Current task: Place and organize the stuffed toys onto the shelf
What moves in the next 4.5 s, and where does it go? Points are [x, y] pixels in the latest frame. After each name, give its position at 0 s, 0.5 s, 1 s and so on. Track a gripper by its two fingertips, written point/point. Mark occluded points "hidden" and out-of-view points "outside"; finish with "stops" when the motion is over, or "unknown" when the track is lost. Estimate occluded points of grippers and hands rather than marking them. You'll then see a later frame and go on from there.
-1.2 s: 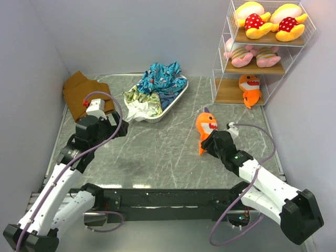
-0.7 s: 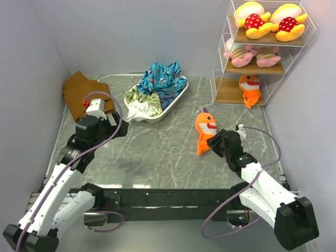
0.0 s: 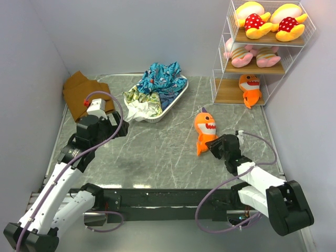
orange shark plush: [205, 130] [220, 120] [231, 111] [227, 98] [226, 88] stops
robot's left gripper: [110, 125]/[128, 123] [111, 125]/[128, 123] [111, 125]/[129, 123] [112, 125]/[129, 124] [112, 125]/[129, 124] [112, 125]/[129, 124] [113, 125]/[130, 124] [113, 125]/[130, 124] [116, 124]/[132, 126] [117, 124]/[132, 128]
robot's right gripper: [207, 143]/[209, 146] [220, 131]/[220, 131] [233, 120]/[233, 120] [230, 106]/[230, 106] [229, 94]/[229, 94] [230, 94]/[231, 94] [227, 96]/[233, 100] [225, 97]/[234, 103] [201, 110]/[214, 111] [199, 122]/[211, 124]

